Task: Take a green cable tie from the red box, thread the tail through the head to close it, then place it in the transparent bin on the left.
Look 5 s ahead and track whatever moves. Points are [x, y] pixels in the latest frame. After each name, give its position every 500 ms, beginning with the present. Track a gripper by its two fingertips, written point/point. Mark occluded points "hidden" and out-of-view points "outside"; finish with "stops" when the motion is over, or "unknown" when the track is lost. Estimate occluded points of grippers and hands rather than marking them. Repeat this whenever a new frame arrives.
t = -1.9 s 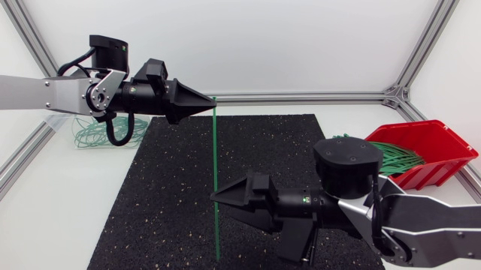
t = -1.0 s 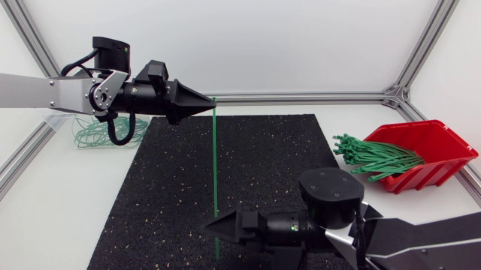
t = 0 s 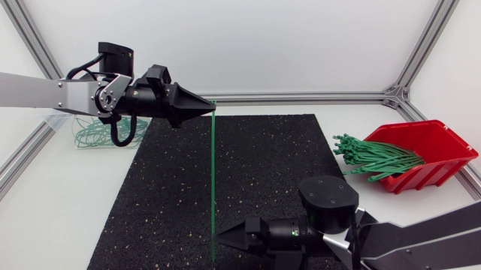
green cable tie: [213, 179] [216, 183] [216, 183] [216, 183] [212, 177] [209, 171] [205, 166] [198, 165] [205, 157] [221, 148] [232, 151]
robot's left gripper: [217, 110]/[217, 110] [220, 113]/[220, 113] [221, 113]/[221, 113] [221, 113]/[221, 113] [222, 115]/[222, 115] [217, 109]/[217, 109] [207, 121]/[207, 121] [207, 130]/[207, 130] [211, 118]/[211, 118] [215, 127]/[215, 127] [223, 129]/[223, 129]
robot's right gripper: [218, 241]/[211, 237] [216, 239]/[212, 237] [214, 238]/[211, 237] [212, 235]/[211, 235] [210, 220]/[210, 220] [213, 212]/[213, 212] [195, 211]/[195, 211] [179, 194]/[179, 194] [183, 135]/[183, 135] [206, 120]/[206, 120] [221, 125]/[221, 125]

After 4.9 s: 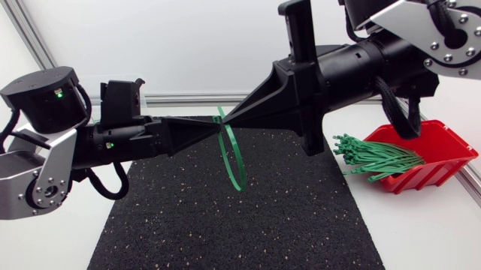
green cable tie: [232, 151] [232, 155] [233, 156] [234, 154] [234, 154] [234, 154] [231, 155] [225, 156] [223, 162] [222, 173] [222, 184]
robot's left gripper: [221, 129]/[221, 129] [224, 127]/[224, 127] [225, 127]/[225, 128] [224, 123]/[224, 123] [226, 125]/[226, 125] [228, 130]/[228, 130] [225, 129]/[225, 129] [219, 130]/[220, 130] [218, 137]/[218, 137] [213, 150]/[213, 151] [220, 169]/[221, 170]
robot's right gripper: [220, 123]/[220, 123] [220, 138]/[220, 138] [220, 137]/[220, 137] [223, 135]/[223, 135] [221, 134]/[221, 134] [219, 115]/[219, 115] [219, 124]/[219, 124] [210, 124]/[210, 124] [206, 126]/[209, 133] [224, 91]/[234, 130] [205, 130]/[215, 153]

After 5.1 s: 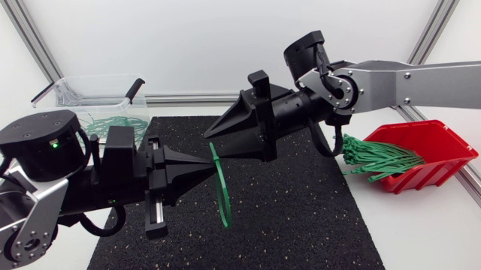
green cable tie: [222, 186] [225, 192] [228, 197] [189, 158] [150, 118] [111, 79] [94, 67] [102, 107] [107, 131] stops
robot's left gripper: [220, 168]/[221, 170] [216, 171]/[217, 172] [222, 180]/[223, 181] [220, 179]/[220, 181] [173, 127]/[173, 128] [106, 70]/[106, 70] [83, 54]/[83, 54] [81, 91]/[107, 94] [73, 97]/[108, 99] [69, 124]/[107, 124] [74, 145]/[112, 144]
robot's right gripper: [202, 135]/[212, 156] [202, 153]/[206, 159] [205, 157]/[205, 157] [208, 152]/[211, 157] [235, 158]/[259, 160] [267, 133]/[296, 125] [278, 133]/[309, 121] [283, 134]/[316, 121] [338, 127]/[376, 118] [369, 144]/[413, 136] [373, 155]/[417, 150]

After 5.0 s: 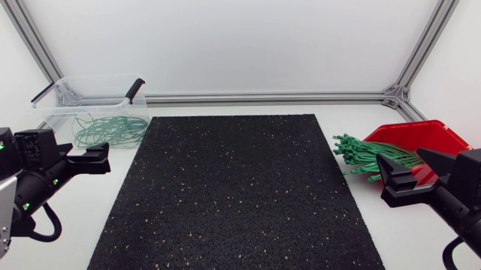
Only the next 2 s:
robot's left gripper: [74, 145]/[112, 144] [70, 156]/[109, 154] [63, 163]/[104, 161] [58, 164]/[100, 163] [56, 169]/[98, 169]
robot's right gripper: [373, 155]/[417, 150] [374, 163]/[417, 161] stops

